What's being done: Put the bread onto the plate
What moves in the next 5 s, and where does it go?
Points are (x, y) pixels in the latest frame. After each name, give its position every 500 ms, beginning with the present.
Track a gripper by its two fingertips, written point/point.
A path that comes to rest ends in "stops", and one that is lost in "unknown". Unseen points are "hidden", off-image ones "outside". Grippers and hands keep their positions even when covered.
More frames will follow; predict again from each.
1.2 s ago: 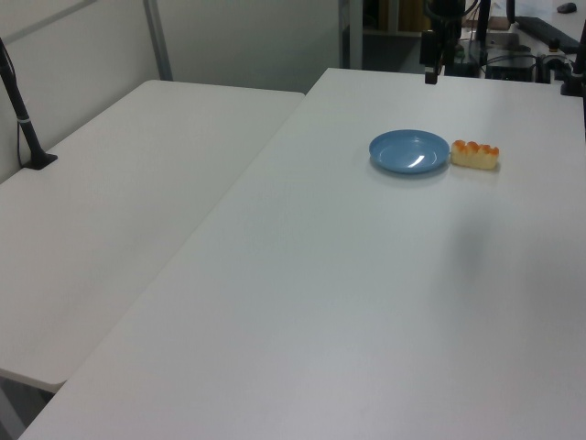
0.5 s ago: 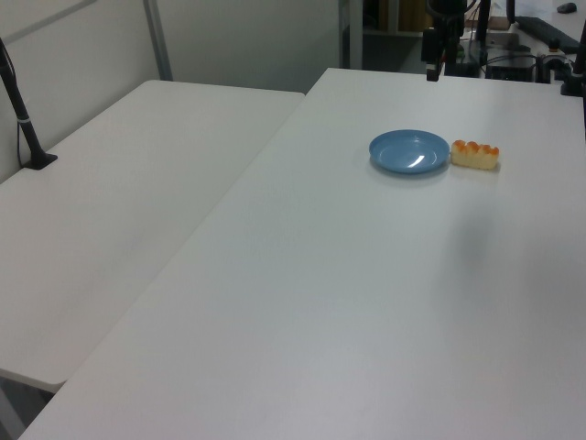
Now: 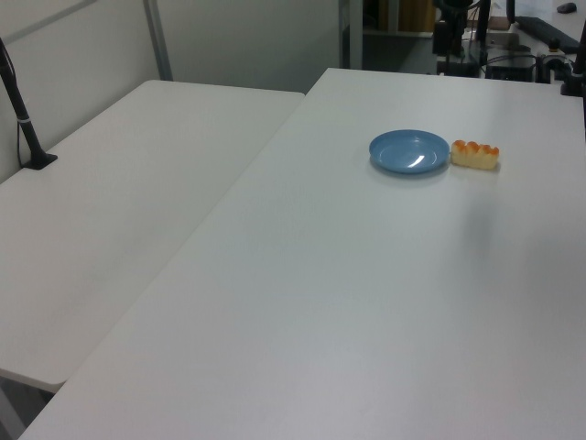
bread roll: (474, 155) (474, 155) (474, 155) (474, 154) (490, 148) (460, 119) (421, 131) (410, 143) (407, 148) stops
gripper: (456, 54)/(445, 71) (500, 59)/(495, 75) (502, 132)/(497, 149) (491, 147)/(484, 163) (501, 148)/(499, 157) (479, 108)/(476, 117) (433, 130)/(430, 140) (419, 133)/(414, 151) (415, 116)/(409, 138) (415, 79)/(402, 102) (434, 59)/(420, 75)

